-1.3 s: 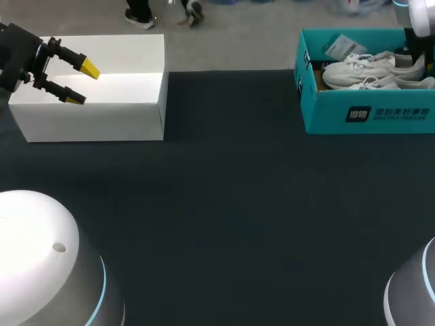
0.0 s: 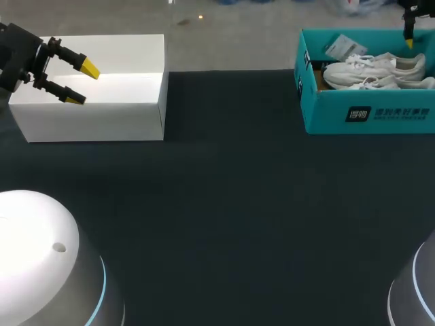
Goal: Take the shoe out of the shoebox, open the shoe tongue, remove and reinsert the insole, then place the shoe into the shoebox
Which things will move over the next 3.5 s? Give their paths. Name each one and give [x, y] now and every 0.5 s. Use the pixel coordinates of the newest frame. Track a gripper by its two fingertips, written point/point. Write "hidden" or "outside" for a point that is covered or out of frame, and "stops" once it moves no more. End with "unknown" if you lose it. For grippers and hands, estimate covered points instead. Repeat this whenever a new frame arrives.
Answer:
robot's left gripper: [98, 77]/[86, 101] [98, 77]/[86, 100] [98, 40]/[86, 75] [97, 26]/[91, 65] [92, 21]/[92, 60] [86, 23]/[93, 55] [82, 27]/[97, 54] [69, 29]/[88, 47]
robot's right gripper: [413, 46]/outside [416, 52]/outside [414, 59]/outside [407, 74]/outside [403, 78]/outside [406, 80]/outside [410, 85]/outside [410, 92]/outside

